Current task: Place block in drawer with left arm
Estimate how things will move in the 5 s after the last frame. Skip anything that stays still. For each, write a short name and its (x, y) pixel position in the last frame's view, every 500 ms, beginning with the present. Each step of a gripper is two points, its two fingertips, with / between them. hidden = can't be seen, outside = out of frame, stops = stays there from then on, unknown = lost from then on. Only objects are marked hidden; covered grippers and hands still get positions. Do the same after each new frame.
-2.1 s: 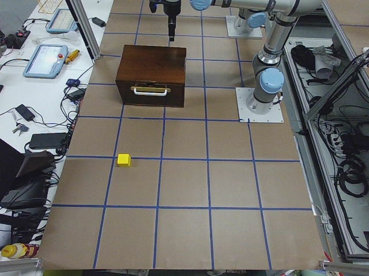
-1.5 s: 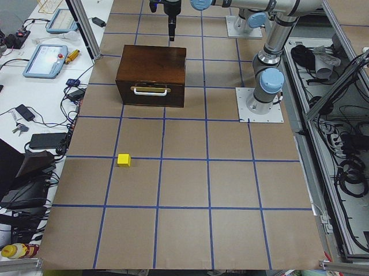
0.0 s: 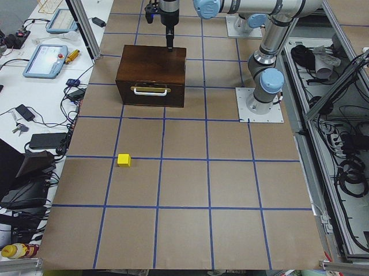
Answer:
robot's left gripper: (170, 52)/(171, 39) (172, 76)/(171, 61) (176, 103)/(175, 86) (169, 116)/(168, 98) (157, 126)/(157, 109) (150, 114)/(152, 97) (148, 107)/(151, 91) (149, 108)/(152, 92) (149, 109)/(151, 93) (148, 110)/(151, 94) (150, 115)/(152, 99)

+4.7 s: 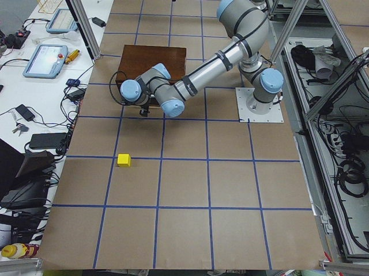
wooden drawer with white handle: (151, 79) (151, 84) (150, 89) (150, 93) (150, 97) stops
robot's left gripper: (149, 111)/(151, 95) (150, 118)/(152, 102) (152, 125)/(153, 108) (154, 132)/(155, 115) (155, 135)/(155, 118) (155, 133)/(156, 116) (165, 119)/(166, 100) (183, 98)/(183, 79) (181, 74)/(180, 58) (178, 51)/(176, 38) (174, 45)/(173, 33)

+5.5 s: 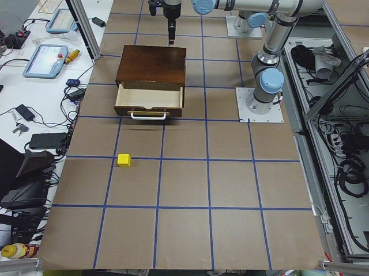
robot's left gripper: (171, 44)/(171, 32) (171, 52)/(171, 40) (169, 81)/(173, 67) (149, 113)/(161, 100) (127, 136)/(142, 123) (119, 145)/(137, 136) (117, 149)/(136, 146) (113, 154)/(132, 154) (113, 157)/(131, 157) (115, 158)/(133, 158) (117, 160)/(134, 159)

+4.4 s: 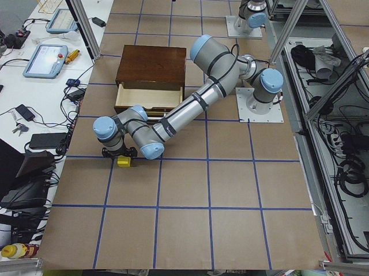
yellow block: (124, 160) (124, 160) (124, 160) (124, 160) (124, 160) (124, 159) (127, 149) (130, 137) (140, 113) (144, 103) (145, 98)
robot's left gripper: (115, 158)/(133, 158) (116, 160)/(134, 159) (118, 160)/(133, 160) (120, 160)/(130, 160) (120, 160)/(130, 160) (120, 160)/(130, 160) (119, 157)/(129, 157) (126, 138)/(137, 137) (137, 113)/(148, 112) (139, 94)/(150, 94) (141, 97)/(151, 98)

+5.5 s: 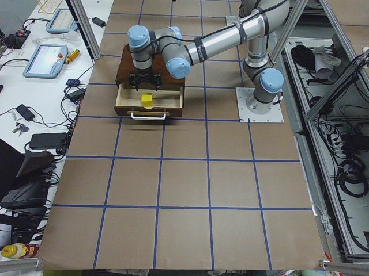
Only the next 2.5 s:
robot's left gripper: (139, 90)/(156, 90) (153, 70)/(171, 66) (160, 56)/(172, 46) (165, 43)/(168, 31) (168, 39)/(169, 27) (170, 38)/(171, 26)

